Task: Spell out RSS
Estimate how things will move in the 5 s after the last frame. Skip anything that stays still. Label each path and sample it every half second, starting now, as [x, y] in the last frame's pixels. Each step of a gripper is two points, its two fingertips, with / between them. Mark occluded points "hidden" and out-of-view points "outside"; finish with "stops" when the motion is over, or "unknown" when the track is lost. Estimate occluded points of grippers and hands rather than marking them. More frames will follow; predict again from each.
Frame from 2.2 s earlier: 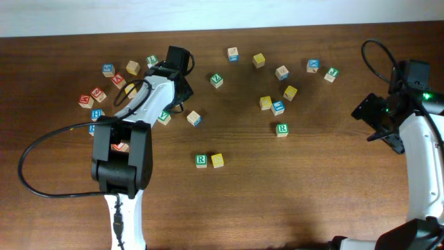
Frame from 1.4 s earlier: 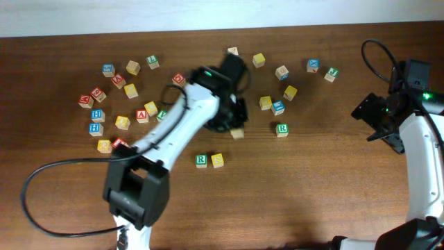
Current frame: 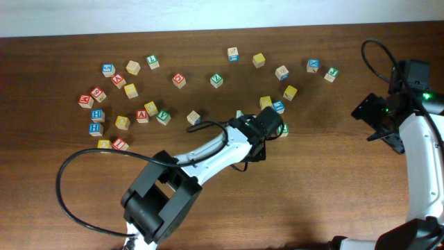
robot's left gripper: [243, 153]/[251, 153] [243, 153]/[251, 153] [243, 153]/[251, 152] [242, 154]/[250, 154] [242, 154]/[252, 154] [234, 140]/[254, 139] [244, 151]/[264, 151] [240, 157]/[258, 156] [242, 157]/[253, 156] [241, 155]/[250, 155] [237, 156]/[252, 155]

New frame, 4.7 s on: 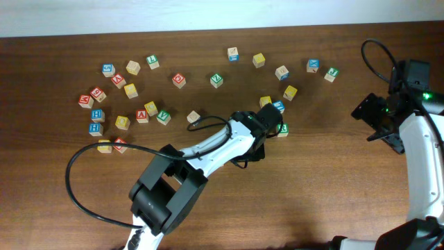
robot's left gripper: [240, 156]/[250, 155] [237, 156]/[252, 156] [216, 143]/[233, 141] [210, 161]/[227, 157] [212, 164]/[228, 160] [215, 160]/[227, 157] [218, 158]/[226, 156] [226, 154]/[232, 154] [226, 156]/[233, 156] stops

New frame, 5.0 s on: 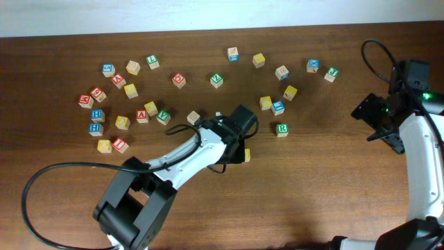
green R block: hidden [201, 161] hidden hidden hidden hidden hidden hidden hidden hidden [212, 158]
robot's left gripper: [222, 156]/[235, 156] [178, 144]/[202, 140] [185, 163]/[206, 161] [194, 161]/[209, 160] [195, 163]/[207, 162] [195, 162]/[206, 161] [201, 158]/[208, 157] [212, 158]/[218, 158] [208, 158]/[215, 158] [209, 159]/[216, 159] [205, 159]/[220, 158]

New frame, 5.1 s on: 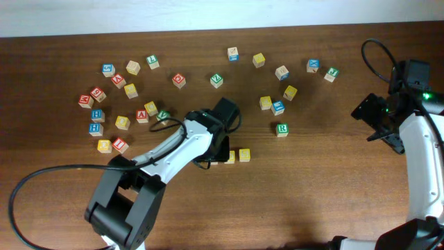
robot's left gripper: [205, 157]/[220, 157] [170, 140]/[200, 136] [134, 159]/[167, 149] [148, 164]/[174, 157] [165, 161]/[165, 161] [174, 154]/[174, 154] [184, 151]/[184, 151] [188, 153]/[188, 153] [199, 156]/[199, 156] [203, 158]/[203, 158] [205, 159]/[205, 159]
robot's right gripper: [362, 116]/[392, 140] [362, 116]/[392, 140] [362, 116]/[392, 140] [312, 122]/[334, 136] [292, 137]/[292, 137] [284, 144]/[285, 144] [259, 150]/[260, 150] [252, 152]/[252, 152] [252, 155]/[252, 155] stops

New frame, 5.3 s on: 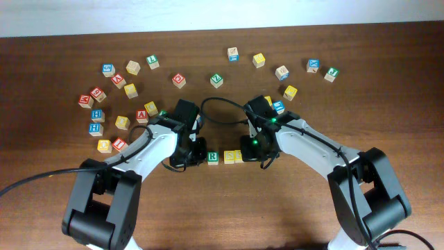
robot's left gripper: [200, 162]/[200, 162] [206, 159]/[206, 159] [209, 159]/[209, 159] [209, 159]/[209, 159] [207, 159]/[207, 159] [180, 147]/[180, 147] [113, 161]/[144, 141] stops
robot's right gripper: [248, 156]/[248, 156] [246, 156]/[246, 156] [244, 156]/[244, 156] [244, 156]/[244, 156] [245, 156]/[245, 156] [277, 147]/[277, 147] [323, 150]/[361, 162] [323, 167]/[361, 180] [318, 165]/[356, 175] [327, 176]/[371, 170] [311, 162]/[349, 155]

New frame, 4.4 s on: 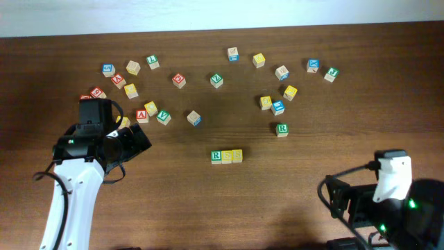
robot's left gripper: [113, 161]/[144, 141] [113, 161]/[144, 141] [113, 161]/[144, 141] [113, 161]/[144, 141] [113, 161]/[144, 141] [113, 161]/[144, 141] [113, 161]/[144, 141] [113, 161]/[144, 141] [113, 161]/[144, 141] [114, 177]/[146, 157] [111, 181]/[144, 166]
robot's right gripper: [326, 177]/[369, 173] [315, 165]/[354, 158] [306, 155]/[343, 147] [306, 148]/[344, 140] [311, 151]/[347, 148] stops

